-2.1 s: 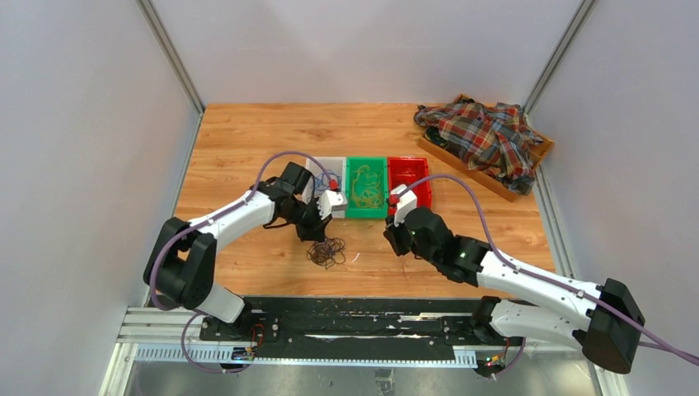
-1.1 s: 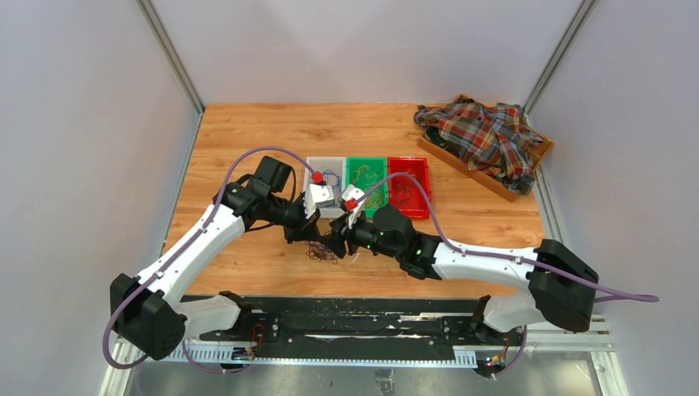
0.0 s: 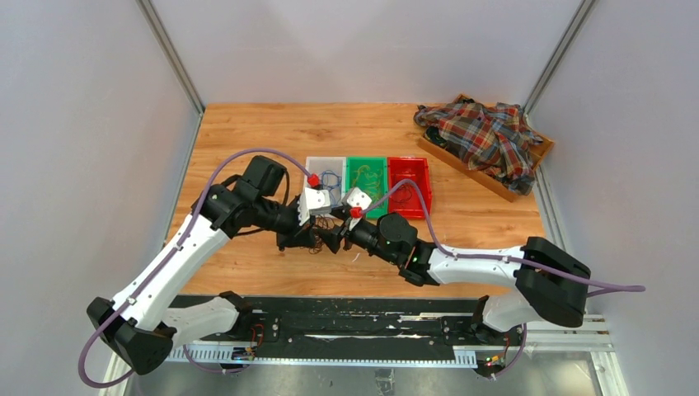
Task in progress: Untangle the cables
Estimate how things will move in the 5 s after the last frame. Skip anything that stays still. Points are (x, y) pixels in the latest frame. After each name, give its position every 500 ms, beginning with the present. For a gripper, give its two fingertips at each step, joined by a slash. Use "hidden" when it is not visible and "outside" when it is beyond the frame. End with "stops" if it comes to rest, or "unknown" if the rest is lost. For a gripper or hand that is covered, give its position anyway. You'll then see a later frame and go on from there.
long dark brown cable: (321, 235) (315, 233) (324, 235) (310, 246) (317, 250) (324, 231) (324, 236) (327, 235) (316, 204) (293, 186) (298, 190)
dark brown cable: (321, 236) (315, 234) (325, 238) (311, 250) (319, 252) (325, 233) (325, 242) (335, 256) (333, 246) (306, 234) (318, 244)
blue-purple cable: (321, 237) (314, 235) (325, 239) (310, 251) (319, 253) (325, 234) (325, 243) (335, 257) (333, 246) (306, 234) (318, 244)
robot's left gripper: (316, 244)/(316, 245) (316, 230)/(316, 230) (310, 217)/(310, 217) (308, 225)/(308, 225) (309, 226)/(309, 226) (311, 228)/(311, 228) (314, 217)/(314, 218) (310, 192)/(310, 192) (292, 140)/(292, 140) (276, 114)/(276, 114) (281, 134)/(281, 134)
robot's right gripper: (312, 229)/(325, 211) (310, 230)/(324, 213) (335, 241)/(349, 228) (333, 227)/(352, 205) (308, 229)/(326, 203) (305, 212)/(325, 190) (309, 210)/(331, 192) (326, 234)/(346, 218) (337, 248)/(356, 233) (344, 252)/(363, 237) (292, 220)/(314, 191)

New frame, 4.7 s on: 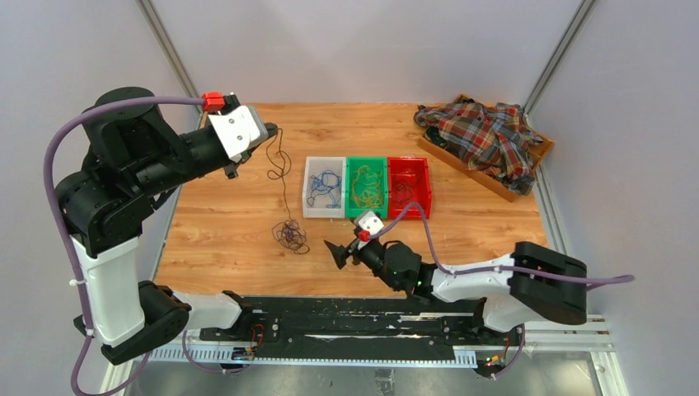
long dark brown cable: (283, 189) (307, 190) (291, 181) (276, 165) (241, 135) (267, 128) (297, 123) (326, 121) (358, 146) (390, 171) (407, 168)
dark brown cable: (291, 235) (336, 249) (311, 239) (305, 243) (315, 249) (322, 251) (328, 253) (334, 255) stops
blue-purple cable: (291, 235) (336, 249) (311, 239) (305, 243) (315, 250) (321, 252) (327, 254) stops
robot's left gripper: (278, 129)/(278, 129) (278, 137)/(278, 138) (271, 122)/(271, 122) (244, 86)/(244, 87) (158, 9)/(158, 9) outside outside (316, 51)/(317, 51) (385, 95)/(385, 96) (401, 121)/(401, 121) (417, 85)/(417, 85)
robot's right gripper: (325, 240)/(348, 219) (289, 209)/(305, 186) (301, 232)/(308, 222) (309, 246)/(315, 239) (320, 251)/(326, 244) (331, 256)/(339, 248) (329, 238)/(345, 221) (357, 195)/(380, 185) (392, 193)/(416, 188) (411, 198)/(433, 197) (422, 202)/(442, 202)

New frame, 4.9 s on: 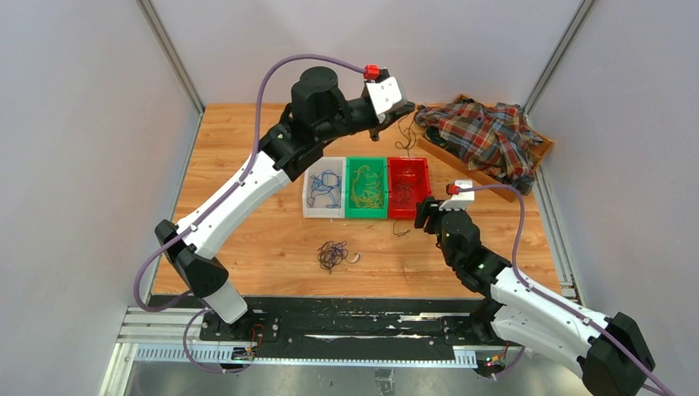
long dark brown cable: (405, 173) (410, 155) (409, 165) (406, 183) (407, 190) stops
robot's left gripper: (415, 108)/(415, 108) (413, 48)/(414, 48) (423, 76)/(423, 76) (426, 125)/(426, 125) (430, 160)/(430, 160) (421, 177)/(421, 178) (411, 158)/(415, 182) (377, 157)/(380, 185) (325, 240)/(324, 258) (326, 247)/(325, 260) (325, 239)/(325, 240)
robot's right gripper: (419, 202)/(439, 202) (426, 203)/(445, 205) (435, 202)/(454, 205) (441, 203)/(461, 206) (448, 201)/(468, 206) (459, 197)/(480, 204) (454, 191)/(475, 196) (440, 194)/(462, 197) (408, 209)/(423, 207) (410, 212)/(421, 211) (402, 208)/(415, 207)

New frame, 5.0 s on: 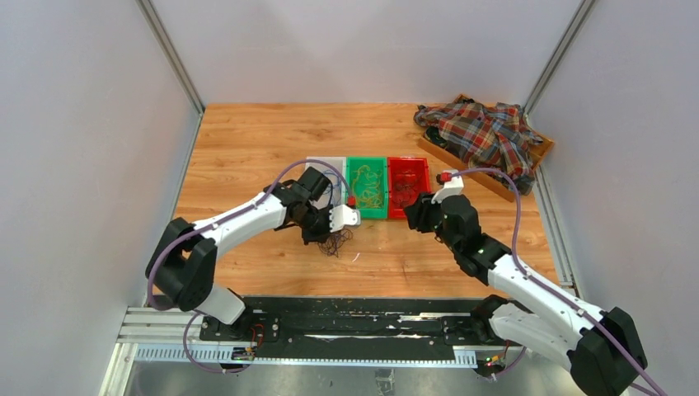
dark brown cable: (333, 242) (333, 245) (333, 249) (338, 250) (339, 245) (335, 244) (332, 249) (335, 249) (344, 245) stops
blue-purple cable: (332, 244) (333, 248) (334, 251) (339, 253) (338, 249) (335, 249) (333, 255) (334, 255) (343, 249) (350, 250) (347, 256)
robot's left gripper: (325, 241)/(325, 242) (324, 235)/(324, 236) (328, 240)/(328, 240) (333, 244)/(333, 245) (330, 235)/(330, 236) (330, 235)/(330, 236) (334, 237)/(334, 237) (343, 232)/(343, 232) stops
robot's right gripper: (405, 208)/(417, 207) (349, 223)/(364, 208) (331, 236)/(340, 220) (347, 239)/(355, 230) (368, 235)/(376, 229) (346, 229)/(360, 210) (333, 234)/(346, 215) (328, 225)/(336, 214) (353, 228)/(368, 211) (356, 233)/(370, 211) (352, 232)/(366, 206)

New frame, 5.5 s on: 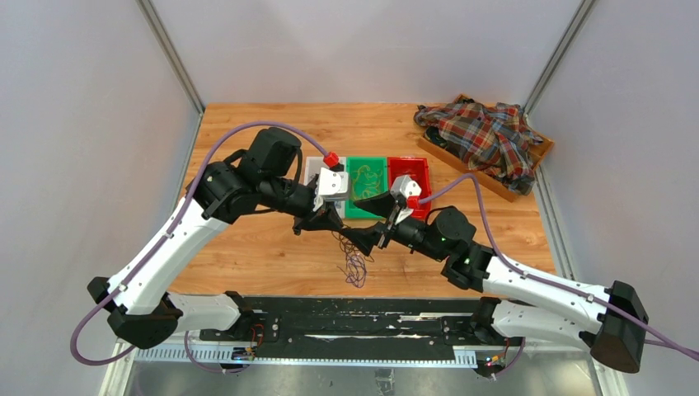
dark brown cable: (353, 255) (347, 238) (342, 221) (351, 218) (357, 216) (342, 220) (350, 226) (360, 228) (366, 217) (364, 201) (383, 182)
blue-purple cable: (354, 268) (351, 276) (349, 285) stops
robot's left gripper: (342, 228)/(342, 229) (346, 222)/(346, 223) (350, 196)/(350, 196) (352, 180)/(352, 180) (353, 188)/(353, 189) (354, 192)/(354, 192) (354, 193)/(354, 193) (349, 178)/(349, 178) (349, 164)/(349, 164) (359, 156)/(359, 157) (384, 145)/(384, 145)
robot's right gripper: (338, 230)/(352, 204) (321, 232)/(333, 210) (337, 247)/(349, 231) (351, 248)/(366, 232) (348, 231)/(364, 209) (337, 218)/(353, 193) (319, 223)/(328, 203) (340, 236)/(346, 228) (370, 245)/(378, 236) (382, 247)/(398, 231) (399, 216)/(422, 208)

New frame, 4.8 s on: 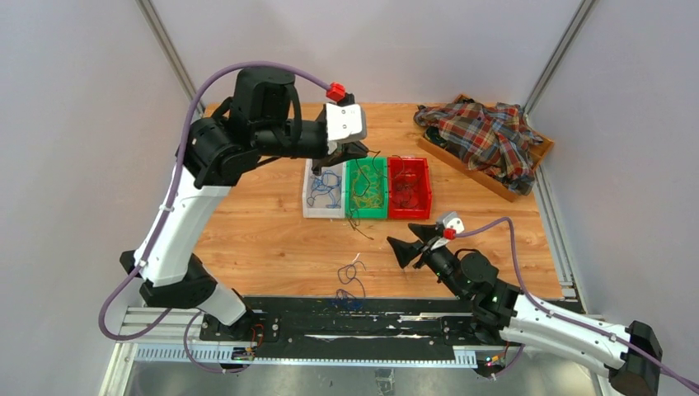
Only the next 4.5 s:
dark brown cable: (362, 194) (405, 170) (406, 173) (407, 180) (407, 188) stops
robot's left gripper: (368, 154)/(368, 154) (399, 136)/(399, 136) (415, 120)/(415, 120) (415, 143)/(415, 143) (410, 166)/(410, 167) (419, 181)/(419, 181) (409, 174)/(411, 181) (405, 145)/(414, 173) (304, 125)/(325, 148) (271, 161)/(294, 181)
robot's right gripper: (389, 236)/(407, 223) (411, 208)/(435, 204) (435, 204)/(458, 205) (444, 204)/(466, 206) (455, 203)/(476, 206) (458, 202)/(479, 206) (460, 201)/(481, 205) (449, 195)/(475, 197) (375, 243)/(393, 229) (348, 271)/(355, 258)

